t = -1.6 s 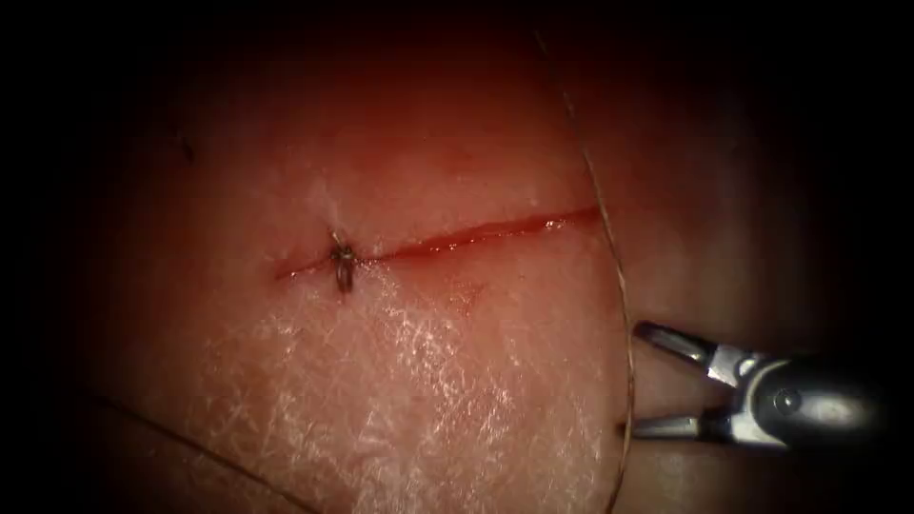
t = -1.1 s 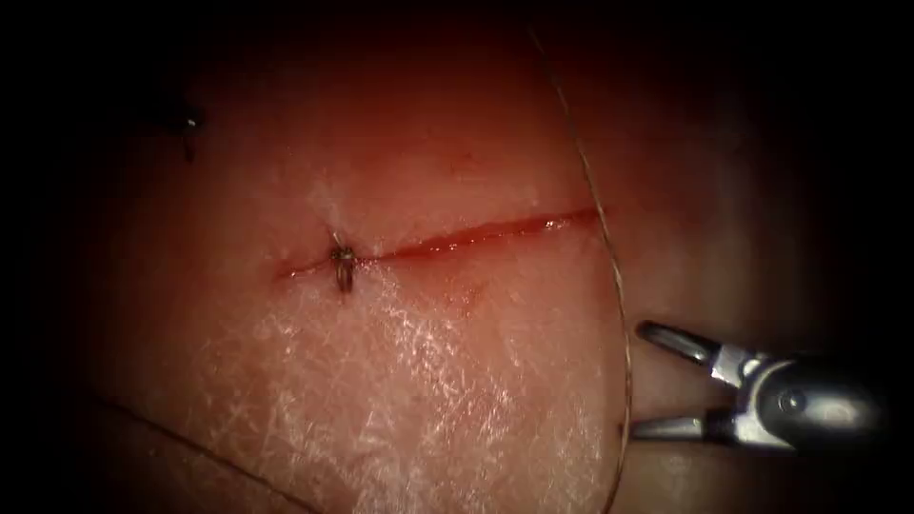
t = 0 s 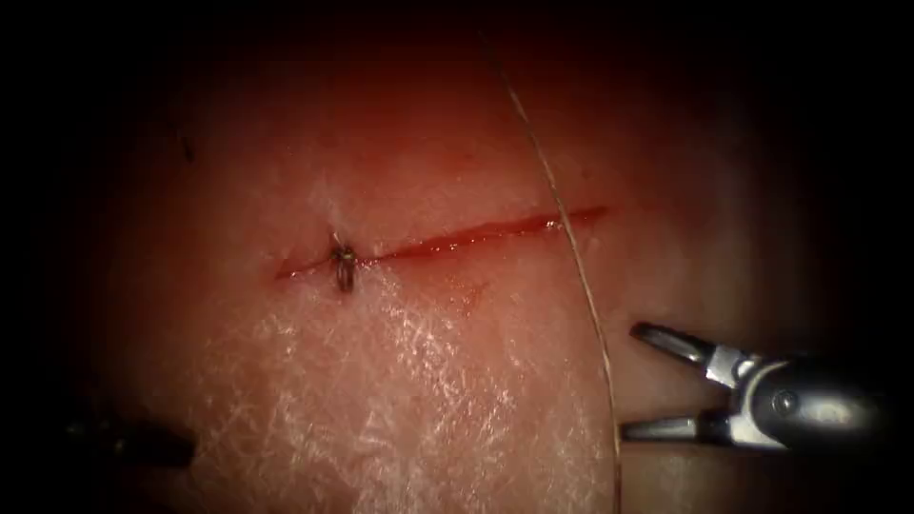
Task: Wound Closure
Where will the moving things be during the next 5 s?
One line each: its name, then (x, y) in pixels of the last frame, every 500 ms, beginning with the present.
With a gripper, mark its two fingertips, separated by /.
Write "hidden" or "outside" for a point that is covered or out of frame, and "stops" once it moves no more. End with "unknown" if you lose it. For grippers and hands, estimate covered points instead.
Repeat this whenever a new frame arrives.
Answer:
brown suture thread: (583, 280) (582, 280) (581, 280) (581, 280) (581, 280) (575, 280) (572, 311) (636, 308) (771, 186) (554, 311) (545, 391)
left gripper: (196, 443)/(191, 458) (182, 460)/(179, 474) (169, 477)/(166, 490) (232, 486)/(226, 504) (200, 471)/(187, 510) (197, 457)/(187, 512) (220, 437)/(217, 485) (367, 348)/(359, 374) (738, 171)/(733, 203) (796, 43)/(788, 114) (663, 3)/(627, 184)
right gripper: (633, 330)/(620, 431) (631, 331)/(619, 430) (630, 331)/(618, 430) (628, 333)/(614, 431) (625, 334)/(610, 433) (622, 335)/(605, 435) (620, 336)/(602, 436) (615, 338)/(597, 439) (604, 341)/(586, 443) (568, 337)/(549, 437) (571, 344)/(553, 445)

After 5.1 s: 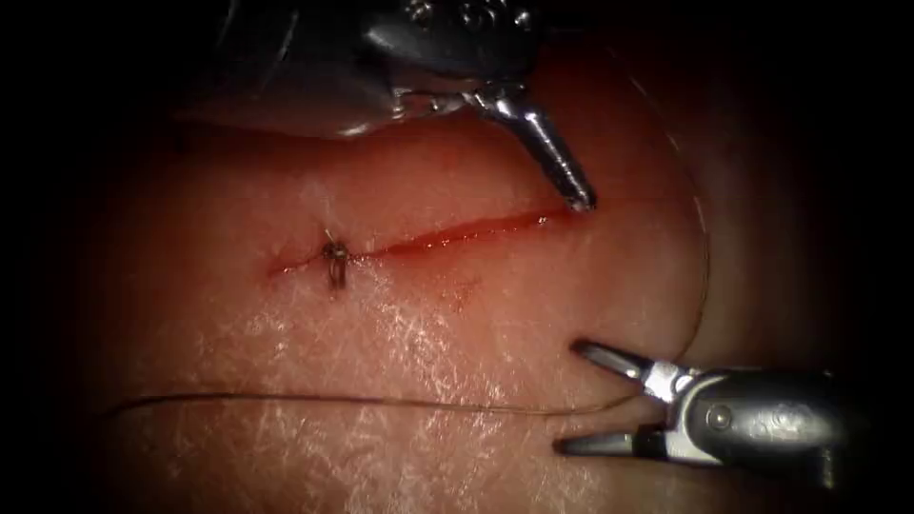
brown suture thread: (543, 411) (546, 410) (548, 408) (546, 393) (543, 378) (550, 317) (528, 244) (336, 214) (503, 275) (592, 300) (590, 303)
left gripper: (628, 0)/(586, 206) (436, 178)/(400, 360) (244, 357)/(214, 512) (243, 380)/(228, 468) (241, 403)/(241, 421) (267, 317)/(266, 340) (456, 238)/(453, 264) (723, 148)/(721, 170) (768, 42)/(747, 142) (666, 15)/(638, 162) (462, 124)/(433, 306)
right gripper: (574, 346)/(556, 447) (570, 346)/(553, 448) (566, 346)/(550, 448) (564, 347)/(548, 450) (563, 348)/(546, 451) (581, 334)/(560, 447) (561, 353)/(538, 474) (531, 364)/(511, 478) (515, 370)/(496, 484) (506, 374)/(486, 487) (505, 370)/(484, 482)

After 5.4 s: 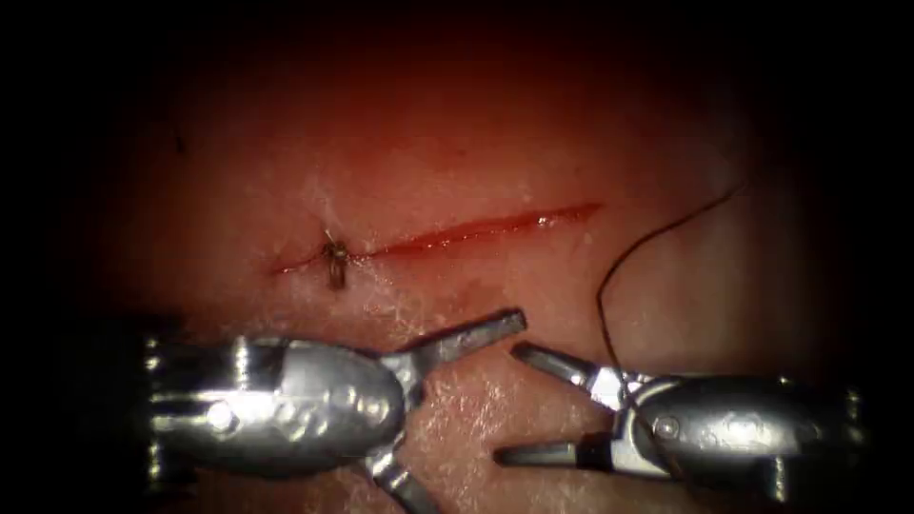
brown suture thread: (601, 303) (601, 301) (600, 300) (514, 288) (544, 216) (542, 262) (507, 284) (529, 282) (631, 280) (713, 303) (777, 324)
left gripper: (523, 317)/(450, 512) (665, 335)/(597, 512) (791, 355)/(728, 512) (772, 434)/(753, 493) (614, 229)/(606, 262) outside outside outside outside outside (422, 59)/(443, 222)
right gripper: (513, 350)/(494, 455) (507, 290)/(488, 391) (501, 241)/(481, 340) (487, 244)/(468, 342) (521, 240)/(499, 339) (580, 232)/(560, 333) (587, 252)/(566, 354) (576, 282)/(555, 385) (565, 302)/(544, 407) (561, 303)/(540, 408) (550, 290)/(530, 393)

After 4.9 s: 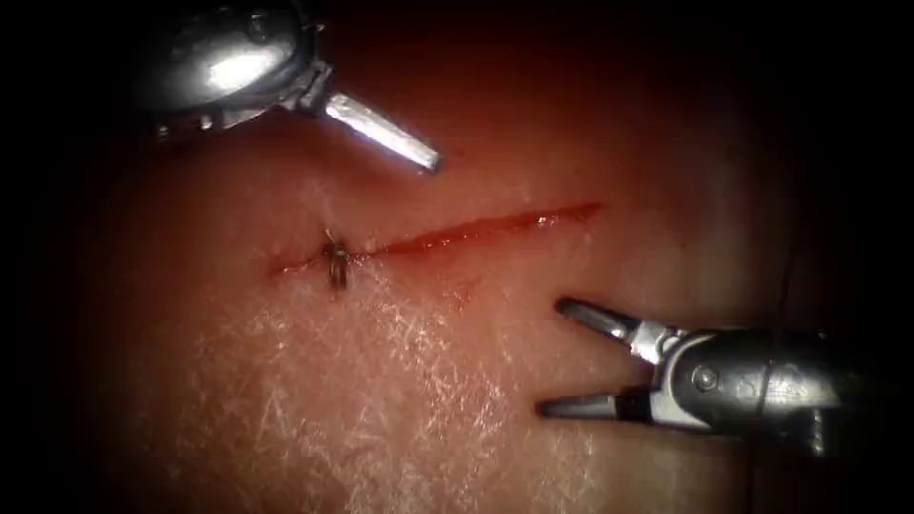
curved suture needle: hidden hidden hidden hidden hidden hidden hidden hidden (447, 312) (468, 220) (484, 221)
brown suture thread: (778, 321) (771, 333) (771, 336) (773, 336) (774, 336) (743, 311) (655, 256) (538, 179) (518, 111) (611, 121) (613, 121)
left gripper: (393, 0)/(436, 164) (539, 295)/(471, 456) (643, 355)/(542, 494) (736, 356)/(622, 469) (815, 364)/(689, 453) (816, 402)/(738, 457) (727, 336)/(721, 353) (510, 135)/(504, 154) (351, 40)/(348, 57) outside outside
right gripper: (557, 304)/(537, 408) (524, 232)/(502, 332) (517, 214)/(495, 314) (517, 210)/(495, 310) (515, 208)/(493, 308) (509, 211)/(488, 311) (522, 208)/(500, 307) (551, 201)/(528, 297) (571, 202)/(549, 296) (580, 215)/(557, 310) (601, 233)/(581, 329)

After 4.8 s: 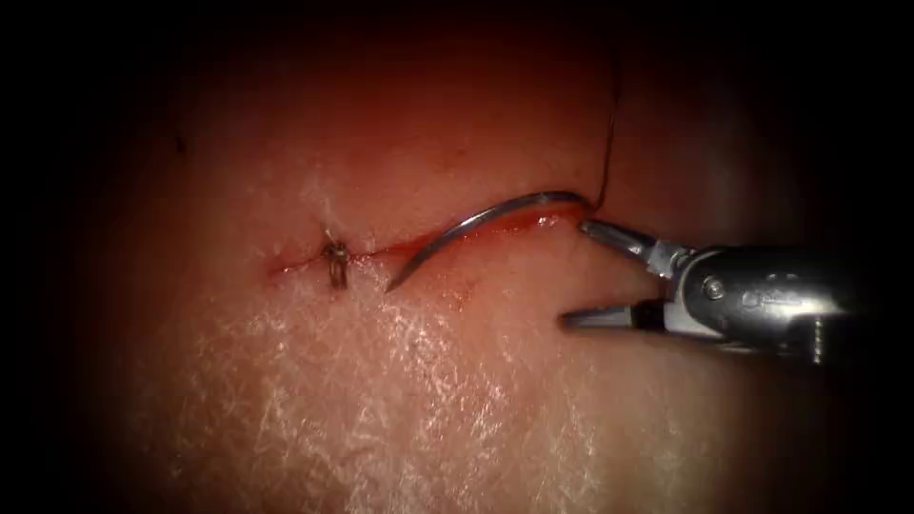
curved suture needle: (484, 221) (484, 221) (484, 221) (484, 221) (484, 221) (484, 221) (463, 178) (511, 194) (490, 186) (468, 178) (460, 180)
brown suture thread: (613, 121) (613, 121) (613, 121) (613, 121) (613, 121) (613, 121) (600, 103) (688, 140) (680, 130) (672, 121) (673, 115)
left gripper: outside (336, 0)/(351, 84) (357, 62)/(388, 165) (384, 139)/(433, 266) (387, 163)/(463, 298) (416, 173)/(481, 283) (410, 168)/(428, 198) (444, 206)/(467, 237) (430, 210)/(447, 234) (417, 214)/(428, 231) (413, 223)/(422, 238)
right gripper: (581, 224)/(560, 320) (631, 247)/(612, 344) (637, 260)/(619, 358) (632, 271)/(614, 371) (625, 277)/(606, 378) (615, 281)/(596, 383) (608, 286)/(588, 387) (594, 284)/(570, 387) (563, 240)/(529, 339) (532, 195)/(489, 291) (529, 166)/(489, 242)

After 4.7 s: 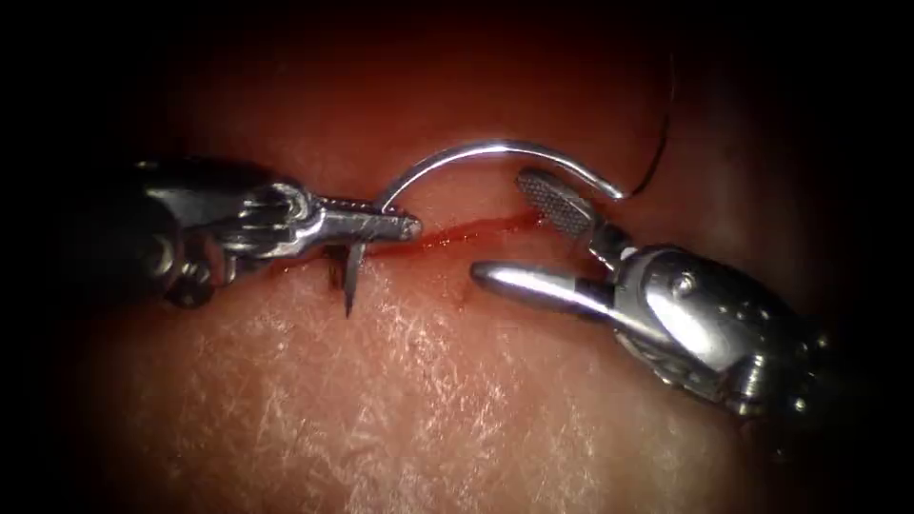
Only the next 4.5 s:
curved suture needle: (460, 174) (460, 183) (460, 193) (457, 185) (454, 177) (451, 168) (432, 185) (413, 201) (394, 217) (419, 266)
brown suture thread: (668, 117) (676, 114) (684, 111) (674, 108) (663, 104) (653, 100) (636, 95) (619, 90) (603, 86) (631, 105)
left gripper: (411, 216)/(420, 230) (413, 228)/(423, 243) (416, 241)/(426, 256) (388, 198)/(424, 249) (360, 156)/(423, 243) (333, 113)/(421, 237) (355, 154)/(418, 245) (378, 195)/(415, 252) (400, 236)/(411, 260) (437, 297)/(449, 317)
right gripper: (520, 177)/(473, 271) (535, 159)/(501, 223) (550, 141)/(528, 174) (536, 133)/(513, 165) (522, 124)/(498, 155) (508, 116)/(483, 146) (500, 110)/(453, 168) (492, 105)/(424, 189) (484, 100)/(394, 211) (499, 115)/(427, 229)

